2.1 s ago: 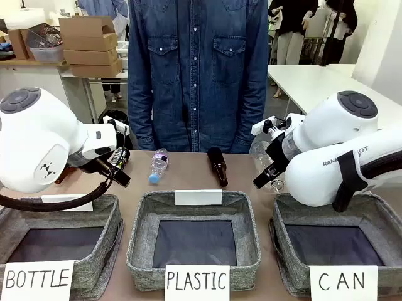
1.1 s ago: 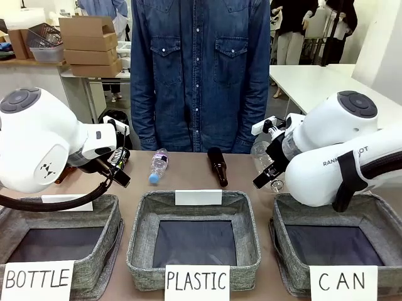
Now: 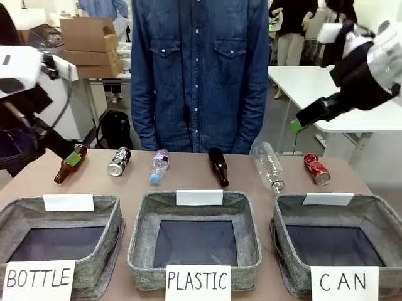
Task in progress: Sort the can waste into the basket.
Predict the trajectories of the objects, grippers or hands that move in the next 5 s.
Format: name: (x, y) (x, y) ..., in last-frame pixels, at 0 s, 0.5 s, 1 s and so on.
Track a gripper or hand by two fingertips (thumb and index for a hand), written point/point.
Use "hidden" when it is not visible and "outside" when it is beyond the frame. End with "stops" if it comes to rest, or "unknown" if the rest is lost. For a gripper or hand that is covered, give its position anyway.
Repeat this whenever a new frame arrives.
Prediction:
small plastic bottle with blue cap: (159, 166) (159, 166) (159, 166) (159, 166) (159, 166) (160, 167) (183, 75) (185, 34) (189, 171) (180, 240) (176, 242)
hand on the left: outside outside outside outside (169, 144)/(161, 150) (170, 162)/(162, 168) (174, 60)/(186, 86) (167, 31)/(182, 34) (188, 147)/(196, 163) (192, 223)/(198, 239) outside
robot's left gripper: (73, 161)/(50, 142) (77, 153)/(70, 141) outside/(40, 111) (19, 76)/(59, 105) outside/(44, 92) outside/(47, 94) stops
robot's right gripper: (322, 118)/(293, 126) (318, 125)/(294, 121) (356, 120)/(357, 81) (352, 119)/(354, 79) (354, 120)/(359, 77) (372, 142)/(353, 115) outside/(388, 133) (394, 143)/(360, 137) (348, 147)/(321, 145) (339, 154)/(314, 152) (324, 165)/(302, 164)

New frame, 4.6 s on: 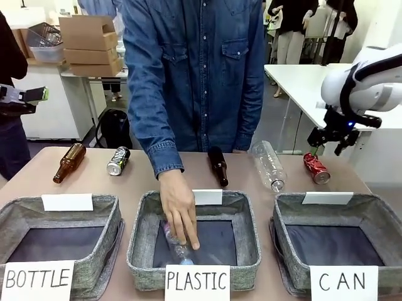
large clear plastic bottle: (268, 166) (268, 166) (268, 166) (268, 166) (268, 166) (268, 166) (268, 166) (268, 166) (271, 167) (217, 83) (195, 30)
crushed red can: (317, 168) (317, 168) (317, 168) (317, 168) (321, 166) (325, 162) (352, 176) (372, 188) (364, 193) (361, 189) (317, 244)
hand on the right: outside outside outside outside outside outside outside (257, 133)/(269, 145) (252, 157)/(279, 162) (223, 66)/(202, 98) (215, 38)/(182, 54)
robot's right gripper: (334, 156)/(311, 155) (322, 167)/(300, 166) (317, 166)/(302, 166) (316, 168)/(306, 168) (317, 168)/(306, 168) (324, 161)/(313, 161) (382, 163)/(375, 168) (349, 189)/(351, 197) (346, 194)/(351, 201) (344, 189)/(349, 196) (347, 183)/(356, 195)

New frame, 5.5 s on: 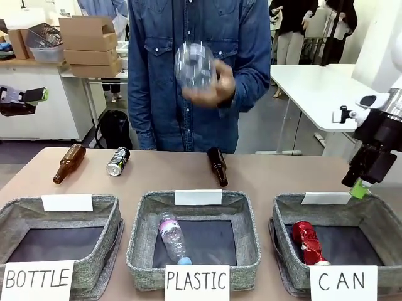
small plastic bottle with blue cap: (174, 240) (174, 240) (168, 237) (163, 235) stops
large clear plastic bottle: (195, 67) (196, 224) (200, 235) (202, 238) stops
amber glass bottle: (70, 163) (70, 163) (70, 163) (70, 163) (70, 163) (70, 163) (70, 163) (70, 163) (70, 163) (86, 153) (135, 108)
hand on the left: outside outside outside outside outside outside outside (150, 149)/(141, 151) (88, 151)/(67, 150) (96, 153)/(76, 158) (137, 98)/(136, 118)
hand on the right: (215, 61)/(183, 92) (200, 208)/(214, 224) (207, 171)/(218, 186) (218, 142)/(225, 153) (221, 152)/(226, 157) (219, 152)/(224, 158) outside outside outside outside outside
robot's left gripper: outside/(46, 92) outside/(45, 92) outside/(45, 92) outside/(45, 92) outside/(45, 92) outside/(45, 92) (0, 62)/(47, 93) (86, 112)/(80, 126) (76, 138)/(53, 139) (51, 127)/(25, 125) outside
robot's right gripper: (347, 186)/(353, 194) (343, 162)/(343, 139) (320, 131)/(324, 95) (316, 135)/(318, 98) stops

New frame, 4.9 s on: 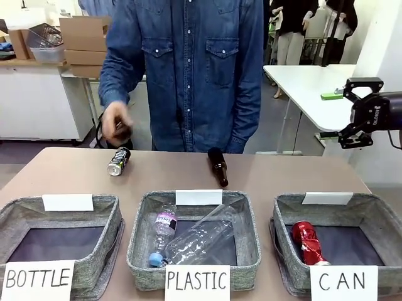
amber glass bottle: (121, 130) (162, 51) (148, 60) (87, 171) (53, 234) (49, 240) stops
hand on the left: (131, 124)/(113, 139) (153, 44)/(167, 54) (141, 52)/(148, 64) (91, 159)/(81, 180) (85, 192)/(66, 209) (117, 148)/(97, 157) (164, 147)/(158, 150) outside outside outside outside
robot's left gripper: outside outside outside outside outside outside outside (89, 141)/(65, 140) (121, 143)/(99, 143) (123, 160)/(101, 158) (130, 168)/(110, 167)

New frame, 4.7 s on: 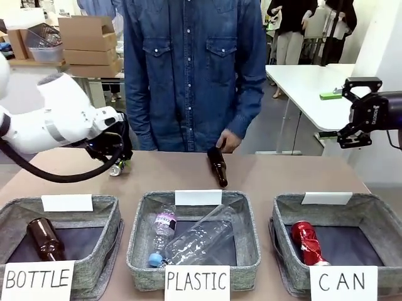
black Pepsi can: (119, 161) (118, 161) (117, 161) (109, 151) (80, 143) (31, 149) (11, 160) hidden hidden hidden (86, 120)
dark brown glass bottle: (218, 166) (219, 167) (208, 130) (195, 67) (192, 41) (182, 40) (131, 68) (83, 209) (76, 237) (74, 237) (73, 238)
hand on the left: outside outside outside outside (177, 84)/(186, 97) (178, 36)/(188, 45) (144, 63)/(128, 70) (95, 203)/(71, 220) (106, 199)/(89, 213) (134, 148)/(128, 159) (151, 118)/(151, 127)
hand on the right: (217, 146)/(223, 152) (211, 156)/(224, 164) (201, 122)/(207, 137) (198, 62)/(184, 78) (205, 43)/(182, 61) (211, 63)/(191, 90) (218, 146)/(217, 151) (231, 151)/(234, 155) outside outside outside
robot's left gripper: (130, 166)/(109, 164) (123, 170)/(114, 169) (119, 169)/(117, 169) (120, 166)/(110, 165) (96, 145)/(88, 143) (19, 169)/(24, 160) outside/(9, 170) outside outside outside (86, 140)/(98, 130)
robot's right gripper: (319, 134)/(321, 98) (319, 134)/(321, 98) (319, 134)/(321, 98) (319, 134)/(321, 98) (319, 134)/(321, 97) (319, 133)/(321, 97) (319, 133)/(321, 97) (319, 133)/(321, 97) (319, 133)/(321, 97) (319, 133)/(321, 97) (386, 123)/(391, 81)

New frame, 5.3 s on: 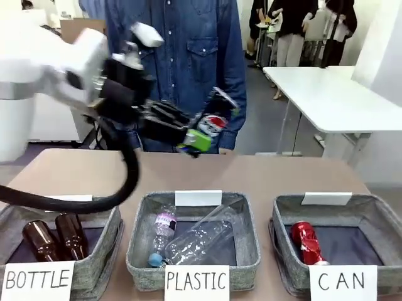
black Pepsi can: (209, 122) (247, 133) (291, 157) (329, 179) (327, 209) (326, 243) (361, 256) stops
robot's left gripper: (204, 143)/(205, 134) (246, 152)/(244, 143) (293, 180)/(291, 169) (329, 199)/(326, 188) (330, 210)/(326, 194) (331, 214)/(326, 194) (330, 209)/(323, 186) (295, 175)/(285, 160) (163, 127)/(148, 131) (68, 89)/(72, 117) (45, 75)/(63, 110)
robot's right gripper: outside outside outside outside outside outside outside outside (355, 141)/(350, 101) (276, 140)/(266, 98) (275, 135)/(271, 91)

